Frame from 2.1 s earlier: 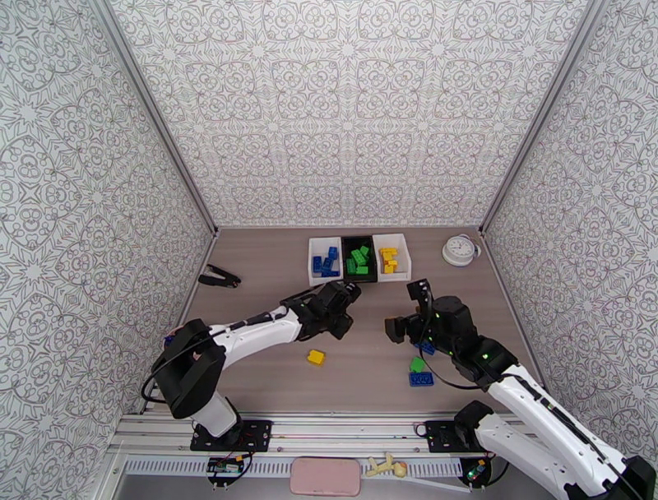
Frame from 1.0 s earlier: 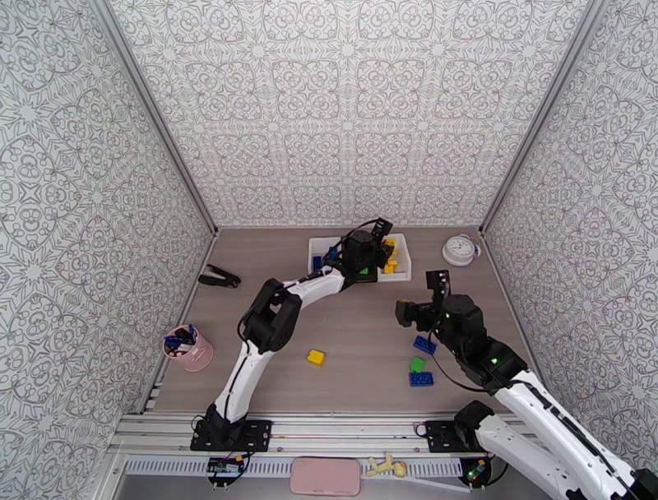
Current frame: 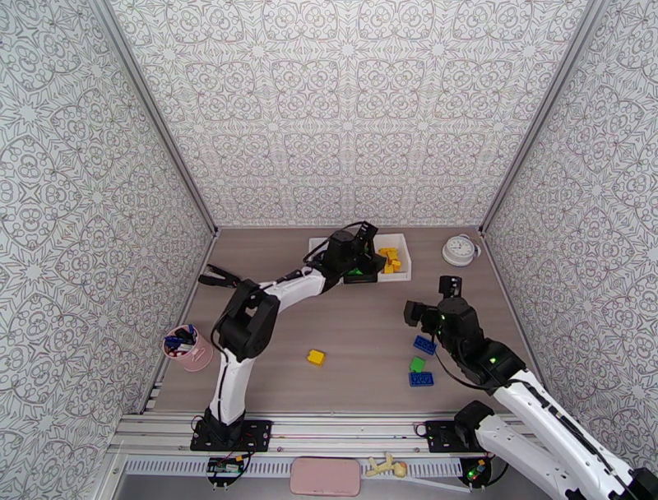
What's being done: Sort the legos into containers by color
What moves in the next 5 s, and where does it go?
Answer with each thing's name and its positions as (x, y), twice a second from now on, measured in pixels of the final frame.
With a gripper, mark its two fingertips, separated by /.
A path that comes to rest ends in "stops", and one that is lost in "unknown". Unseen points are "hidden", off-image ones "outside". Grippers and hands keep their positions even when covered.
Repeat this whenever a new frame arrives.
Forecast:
blue lego brick: (425, 345) (425, 345) (425, 345) hidden hidden hidden hidden (323, 265) stops
left gripper: (385, 261)/(368, 248) (367, 296)/(343, 276) (367, 338)/(352, 310) (366, 346)/(354, 317) (364, 351)/(352, 321) (346, 344)/(329, 317) (328, 339)/(307, 317) (323, 338)/(301, 318) (320, 334)/(295, 315) (322, 340)/(299, 324) (325, 349)/(305, 338)
right gripper: (409, 302)/(444, 308) (414, 322)/(444, 327) (411, 333)/(437, 341) (410, 338)/(436, 347) (414, 340)/(434, 349) (386, 307)/(404, 312) (344, 274)/(361, 274) (320, 259)/(337, 260) (311, 255)/(336, 255) (325, 268)/(353, 266) (346, 286)/(373, 281)

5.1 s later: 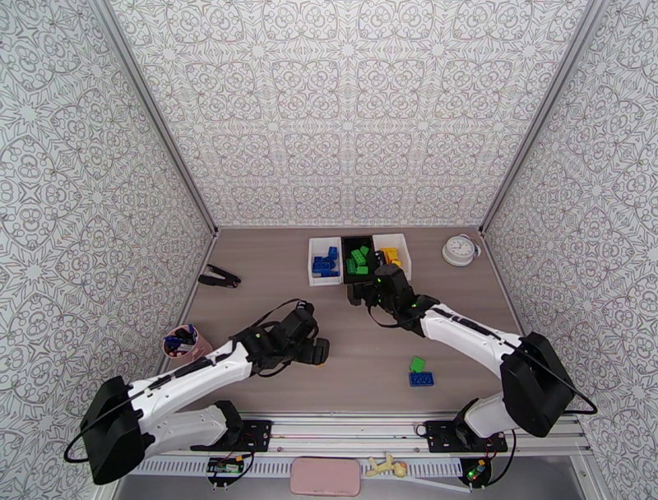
square yellow lego brick: (316, 357) hidden hidden hidden hidden hidden (380, 247) (393, 244) (388, 259) stops
left gripper: (326, 351)/(306, 341) (325, 362)/(311, 352) (323, 362)/(311, 352) (323, 357)/(311, 347) (334, 328)/(323, 319) (358, 289)/(347, 281) (385, 250)/(374, 242) (398, 246)/(387, 239) (392, 245)/(372, 231) (371, 282)/(348, 263) (369, 321)/(352, 294)
right gripper: (350, 289)/(377, 284) (353, 291)/(380, 286) (355, 290)/(382, 286) (360, 289)/(388, 285) (379, 296)/(410, 293) (388, 302)/(421, 299) (393, 307)/(428, 305) (392, 310)/(427, 308) (394, 313)/(429, 310) (398, 322)/(431, 320) (400, 336)/(431, 336)

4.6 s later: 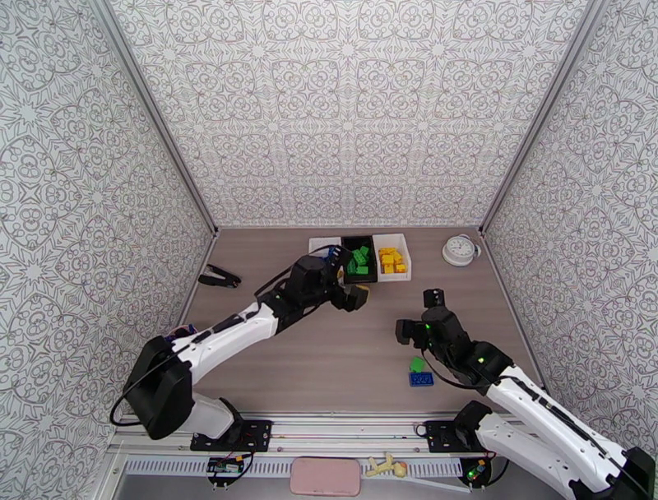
green lego brick: (416, 364) (416, 364) (416, 364) (416, 364) (414, 361) (404, 342) (385, 308) (365, 273) (359, 260) stops
left gripper: (367, 289)/(343, 270) (370, 329)/(354, 300) (372, 369)/(365, 331) (371, 370)/(365, 332) (370, 369)/(363, 331) (365, 363)/(355, 328) (356, 354)/(340, 324) (346, 346)/(326, 320) (342, 344)/(319, 318) (341, 353)/(321, 323) (343, 357)/(324, 325)
right gripper: (399, 324)/(432, 322) (400, 339)/(431, 340) (401, 355)/(430, 358) (404, 361)/(429, 366) (407, 359)/(422, 364) (396, 340)/(411, 343) (377, 305)/(392, 307) (358, 269)/(374, 271) (351, 255)/(374, 255) (372, 281)/(398, 283) (400, 336)/(426, 346)

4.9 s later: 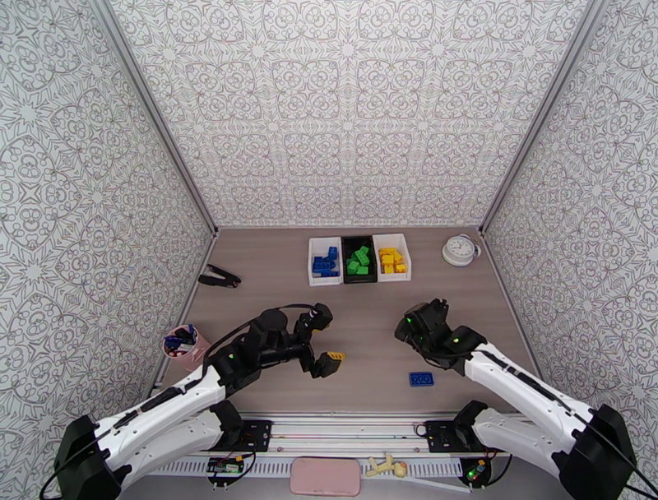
blue lego brick: (421, 379) (419, 379) (417, 379) (416, 379) (405, 347) (361, 294) (344, 278) (327, 262) (321, 257) stops
left gripper: (343, 357)/(324, 325) (344, 357)/(325, 326) (344, 357)/(325, 326) (344, 357)/(326, 326) (340, 354)/(322, 324) (329, 341)/(307, 316) (318, 329)/(292, 310) (306, 318)/(277, 304) (294, 310)/(261, 301) (281, 303)/(244, 299) (268, 296)/(227, 297)
right gripper: (399, 333)/(426, 343) (404, 348)/(426, 358) (410, 362)/(426, 373) (414, 371)/(426, 381) (401, 339)/(413, 347) (355, 290)/(367, 292) (338, 274)/(350, 275) (320, 258)/(334, 259) (336, 259)/(360, 260) (376, 270)/(410, 271) (416, 281)/(460, 283)

